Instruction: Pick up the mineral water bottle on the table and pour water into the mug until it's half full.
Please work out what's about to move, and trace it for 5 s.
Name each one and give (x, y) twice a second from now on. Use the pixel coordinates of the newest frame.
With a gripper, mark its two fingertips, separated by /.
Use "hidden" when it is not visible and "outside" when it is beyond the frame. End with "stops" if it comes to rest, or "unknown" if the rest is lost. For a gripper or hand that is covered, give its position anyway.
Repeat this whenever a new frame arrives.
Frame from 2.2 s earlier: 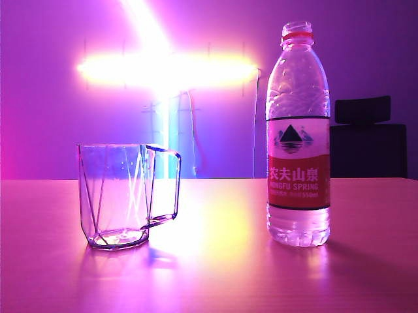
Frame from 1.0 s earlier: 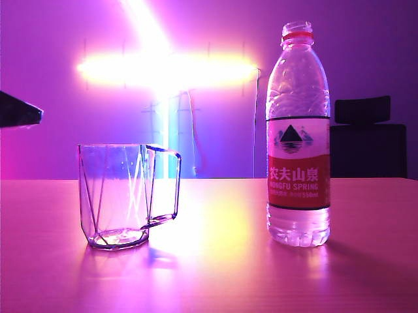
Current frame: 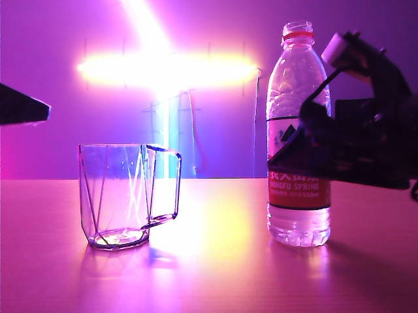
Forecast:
clear water bottle with red label: (298, 138) (298, 138) (283, 121) (262, 102) (240, 103) (225, 112) (219, 119) (223, 116) (223, 112) (224, 110) (227, 109)
robot's left gripper: (48, 112)/(48, 112) (48, 112)/(48, 112) (46, 103)/(46, 103) (30, 105)/(30, 105) (29, 105)/(29, 105) (26, 107)/(26, 107) (25, 101)/(25, 101) stops
robot's right gripper: (272, 166)/(323, 174) (253, 165)/(302, 175) (264, 166)/(293, 171) (237, 139)/(263, 137) (240, 141)/(256, 125) (228, 164)/(237, 138) (234, 154)/(235, 126) (241, 140)/(239, 110) (242, 137)/(239, 107) (244, 133)/(241, 103) (248, 131)/(244, 101)

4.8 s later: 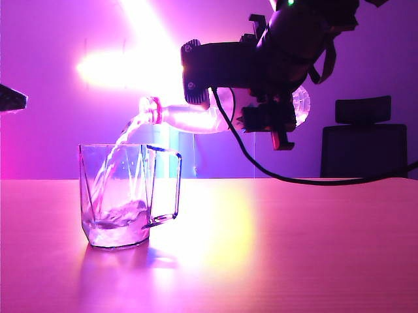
clear water bottle with red label: (226, 110) (229, 108) (228, 108) (228, 107) (227, 105) (224, 101) (247, 122) (281, 132) (278, 139) stops
robot's left gripper: (24, 101)/(24, 101) (24, 101)/(24, 101) (24, 101)/(24, 101) (24, 101)/(24, 101) (24, 101)/(24, 101) (24, 101)/(24, 101) (24, 102)/(24, 102) (24, 101)/(24, 101) (24, 101)/(24, 101) (24, 101)/(24, 101) (14, 105)/(14, 105)
robot's right gripper: (247, 131)/(242, 101) (249, 130)/(244, 100) (249, 130)/(244, 100) (248, 129)/(244, 99) (246, 129)/(246, 99) (233, 133)/(246, 108) (228, 149)/(258, 146) (254, 158)/(287, 163) (250, 164)/(283, 171) (246, 174)/(302, 185) (283, 147)/(340, 174)

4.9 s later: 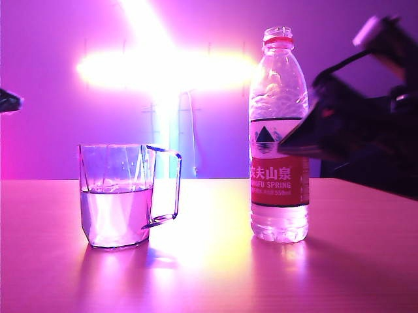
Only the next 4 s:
robot's left gripper: (20, 103)/(20, 103) outside outside stops
robot's right gripper: (277, 152)/(334, 176) (295, 115)/(295, 116) (296, 99)/(297, 100) (296, 99)/(296, 100) (331, 74)/(332, 75) outside outside outside outside

